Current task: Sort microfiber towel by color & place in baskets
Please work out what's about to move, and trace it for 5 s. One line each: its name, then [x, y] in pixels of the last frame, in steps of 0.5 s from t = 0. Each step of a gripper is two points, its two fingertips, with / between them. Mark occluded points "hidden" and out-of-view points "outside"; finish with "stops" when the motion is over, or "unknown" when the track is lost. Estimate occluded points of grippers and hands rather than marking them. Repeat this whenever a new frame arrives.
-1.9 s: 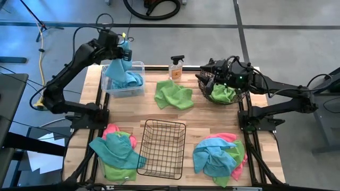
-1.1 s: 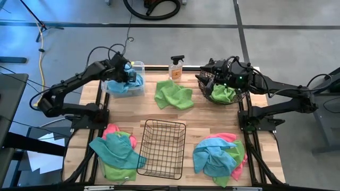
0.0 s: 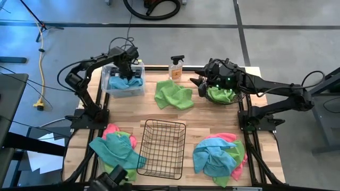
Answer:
clear plastic bin: [123, 80] [123, 79] [124, 82] [124, 84] stops
robot's left gripper: [128, 81]/[128, 81] [131, 81]/[131, 81] [126, 80]/[126, 80] [125, 87]/[125, 87] [124, 84]/[128, 83] [123, 78]/[128, 77] [122, 71]/[126, 69] [122, 57]/[127, 58] [112, 75]/[117, 76] [108, 77]/[112, 79] [107, 77]/[110, 79]

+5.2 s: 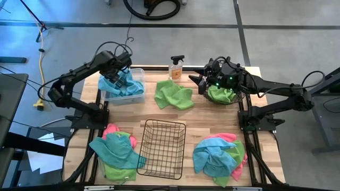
light blue towel: [118, 84] [118, 84] [118, 84] [119, 80] [122, 81] [124, 85] [125, 86] [125, 84] stops
robot's left gripper: [106, 76]/[110, 78] [106, 74]/[109, 77] [106, 76]/[107, 76] [110, 68]/[110, 68] [123, 76]/[123, 76] [114, 93]/[114, 93] [115, 95]/[115, 95] [112, 88]/[114, 89] [114, 82]/[119, 83] [130, 83]/[130, 86] [146, 114]/[146, 118]
robot's right gripper: [189, 76]/[193, 70] [189, 76]/[193, 70] [189, 77]/[193, 72] [189, 79]/[193, 73] [189, 79]/[193, 73] [189, 79]/[193, 73] [189, 79]/[193, 73] [189, 79]/[193, 73] [189, 79]/[193, 73] [189, 80]/[193, 74] [187, 90]/[187, 84]

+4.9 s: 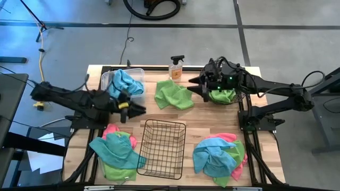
teal towel: [117, 152] [117, 152] [117, 152] [117, 152] [118, 152] [127, 123] [136, 93] [156, 102] [162, 102] [154, 94] [137, 81]
robot's left gripper: [146, 109]/[146, 112] [125, 139]/[123, 145] [115, 152]/[111, 158] [113, 155]/[112, 157] [111, 158]/[111, 158] [124, 124]/[124, 124] [132, 80]/[132, 80] [156, 95]/[156, 95] [158, 94]/[158, 94] [151, 81]/[151, 81] [128, 60]/[128, 60]
robot's right gripper: [187, 88]/[189, 82] [186, 94]/[185, 88] [185, 96]/[186, 90] [187, 102]/[187, 95] [188, 103]/[188, 95] [189, 102]/[188, 95] [189, 100]/[187, 93] [191, 95]/[189, 86] stops

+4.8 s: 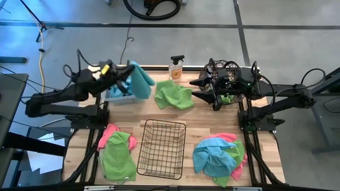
teal towel: [140, 81] [133, 81] [129, 81] [128, 82] [128, 85] stops
robot's left gripper: [135, 66]/[135, 66] [125, 64]/[125, 64] [115, 84]/[115, 84] [119, 83]/[119, 83] [119, 91]/[119, 91] [121, 96]/[121, 96] [120, 93]/[123, 93] [118, 90]/[123, 90] [133, 71]/[136, 71] [140, 65]/[139, 70] [147, 81]/[146, 88]
robot's right gripper: [192, 93]/[190, 83] [192, 93]/[190, 84] [192, 93]/[190, 84] [191, 94]/[189, 85] [190, 97]/[189, 88] [190, 96]/[189, 88] [190, 97]/[188, 89] [190, 97]/[188, 89] [190, 97]/[188, 88] [196, 86]/[194, 78] [195, 88]/[193, 80]

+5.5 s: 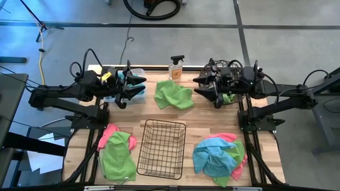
light blue towel: [214, 157] [214, 157] [214, 157] [214, 157] [214, 157] [211, 153] [198, 133] [184, 114] [177, 102] [180, 102] [181, 103]
robot's left gripper: [147, 80]/[146, 87] [148, 81]/[147, 88] [148, 83]/[148, 89] [148, 83]/[148, 89] [149, 83]/[148, 89] [149, 83]/[148, 89] [149, 83]/[148, 89] [148, 82]/[148, 90] [148, 82]/[148, 90] [148, 82]/[148, 90] [162, 87]/[162, 95]
robot's right gripper: [194, 89]/[193, 80] [197, 114]/[195, 107] [212, 152]/[213, 144] [216, 160]/[219, 152] [217, 156]/[219, 153] [219, 146]/[219, 146] [215, 110]/[215, 110] [189, 105]/[189, 105] [188, 96]/[188, 96] [189, 96]/[189, 96] [184, 98]/[184, 98]

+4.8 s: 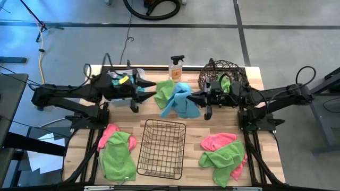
light blue towel: [181, 102] [180, 105] [177, 108] [172, 105] [167, 102] [158, 97] [142, 86] [129, 79] [129, 82] [128, 85] [127, 86]
robot's left gripper: [156, 85]/[157, 92] [171, 90]/[170, 101] [184, 97]/[183, 108] [188, 99]/[186, 109] [185, 99]/[185, 100] [163, 90]/[163, 90] [146, 86]/[146, 86] [127, 61]/[127, 61] [127, 59]/[127, 59] [126, 74]/[126, 74] [125, 86]/[125, 86]
robot's right gripper: [186, 96]/[186, 96] [183, 98]/[183, 98] [183, 101]/[183, 101] [184, 102]/[184, 102] [185, 96]/[185, 94] [201, 93]/[201, 84] [199, 95]/[199, 85] [199, 95]/[199, 85] [199, 95]/[199, 85] [199, 95]/[198, 86] [198, 91]/[200, 82]

